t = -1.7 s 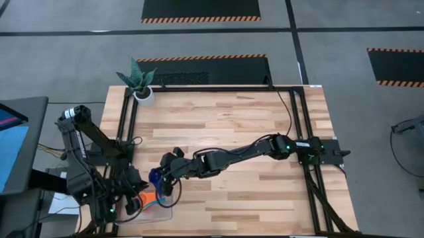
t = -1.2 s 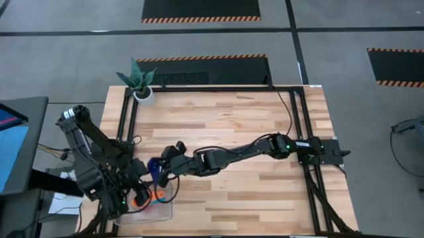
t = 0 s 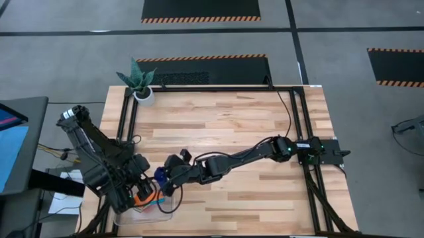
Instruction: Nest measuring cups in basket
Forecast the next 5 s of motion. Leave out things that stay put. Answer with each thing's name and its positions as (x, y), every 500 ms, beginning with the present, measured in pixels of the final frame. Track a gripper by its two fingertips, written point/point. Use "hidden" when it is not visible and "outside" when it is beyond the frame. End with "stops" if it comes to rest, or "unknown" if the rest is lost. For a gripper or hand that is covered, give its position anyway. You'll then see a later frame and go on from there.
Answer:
blue measuring cup: (161, 178) (159, 181) (159, 181) (155, 182) (151, 184) (149, 186) (153, 196) (157, 206) (150, 202) (142, 208) (147, 204)
robot's left gripper: (149, 168)/(154, 177) (156, 171)/(161, 180) (153, 171)/(158, 179) (154, 174)/(155, 176) (153, 174)/(153, 175) (145, 176)/(145, 176) (134, 187)/(134, 187) (147, 199)/(147, 199) (141, 190)/(141, 190) (129, 200)/(129, 200) (134, 199)/(134, 199)
robot's right gripper: (161, 171)/(161, 170) (158, 172)/(158, 172) (159, 173)/(159, 173) (159, 174)/(159, 173) (156, 176)/(159, 171) (159, 165)/(165, 157) (191, 146)/(195, 138) (211, 140)/(213, 131) (211, 142)/(213, 134) stops

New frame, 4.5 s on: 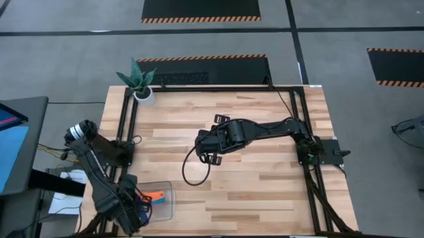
blue measuring cup: (142, 208) (147, 204) (153, 199) (158, 195) (153, 198) (147, 202) (144, 203) (142, 203) hidden (139, 202) (139, 202)
robot's left gripper: (129, 200)/(129, 200) (134, 199)/(134, 199) (140, 196)/(140, 196) (148, 185)/(148, 185) (138, 190)/(139, 190) (132, 195)/(133, 195) (132, 195)/(133, 195) (130, 194)/(135, 195) (124, 199)/(130, 201) (131, 209)/(133, 215) (119, 214)/(118, 221)
robot's right gripper: (210, 142)/(212, 134) (208, 143)/(210, 135) (207, 143)/(209, 135) (207, 144)/(209, 136) (207, 144)/(209, 136) (207, 144)/(209, 136) (207, 144)/(209, 136) (207, 144)/(209, 136) (208, 144)/(210, 136) (203, 154)/(206, 145) (187, 166)/(192, 160)

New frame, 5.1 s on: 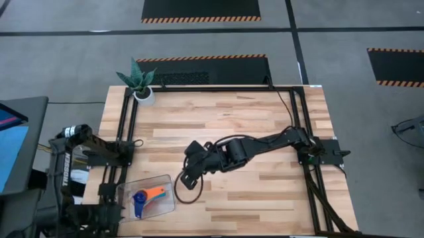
robot's left gripper: (124, 210)/(123, 217) (132, 187)/(131, 192) (136, 191)/(135, 193) (141, 198)/(141, 198) (139, 201)/(139, 201) (139, 201)/(139, 201) (141, 197)/(141, 197) (142, 195)/(142, 195) (135, 197)/(135, 197) (125, 206)/(125, 206) (129, 206)/(129, 206)

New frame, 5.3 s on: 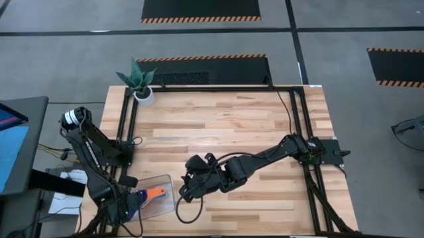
robot's left gripper: (128, 206)/(128, 206) (127, 209)/(127, 209) (127, 211)/(127, 211) (132, 215)/(132, 215) (126, 204)/(126, 204) (125, 209)/(125, 209) (127, 215)/(127, 215) (130, 216)/(130, 216) (137, 204)/(137, 204) (141, 202)/(140, 204) (149, 198)/(141, 204)
robot's right gripper: (182, 178)/(187, 171) (182, 180)/(188, 173) (183, 182)/(188, 175) (183, 183)/(188, 175) (183, 184)/(188, 176) (183, 186)/(189, 178) (183, 186)/(189, 178) (183, 186)/(189, 178) (183, 184)/(189, 177) (184, 185)/(189, 177) (186, 188)/(191, 180)

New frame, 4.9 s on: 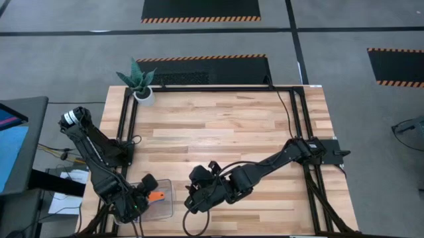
blue measuring cup: hidden hidden hidden hidden (139, 206) (142, 207) (145, 207) (148, 208) (151, 204) (149, 202) (149, 202)
robot's left gripper: (148, 198)/(142, 204) (148, 192)/(141, 198) (148, 192)/(142, 198) (148, 192)/(142, 197) (145, 195)/(145, 195) (142, 196)/(142, 196) (143, 197)/(143, 197) (133, 210)/(133, 210) (140, 205)/(140, 205) (137, 200)/(137, 201) (135, 201)/(135, 201)
robot's right gripper: (186, 187)/(191, 179) (187, 189)/(192, 181) (187, 189)/(193, 181) (187, 189)/(193, 181) (187, 189)/(193, 181) (188, 189)/(193, 181) (190, 186)/(195, 178) (196, 183)/(199, 174) (199, 188)/(201, 179) stops

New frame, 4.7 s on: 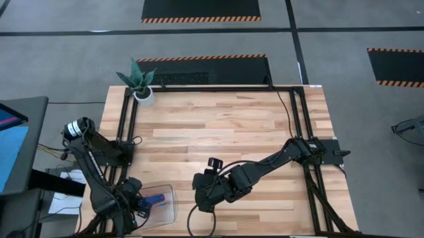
robot's left gripper: (135, 201)/(136, 201) (134, 202)/(135, 202) (139, 198)/(142, 200) (147, 200)/(148, 204) (137, 177)/(136, 181) (145, 175)/(142, 178) (155, 162)/(152, 165) (159, 151)/(156, 154) (164, 150)/(162, 153) (166, 149)/(164, 152) (171, 148)/(170, 151)
robot's right gripper: (198, 188)/(201, 179) (198, 188)/(201, 179) (200, 188)/(201, 179) (221, 190)/(220, 180) (237, 192)/(234, 181) (249, 187)/(242, 178) (257, 166)/(251, 158) (261, 154)/(257, 147) (259, 146)/(256, 139) (260, 147)/(257, 140) (259, 149)/(257, 143)

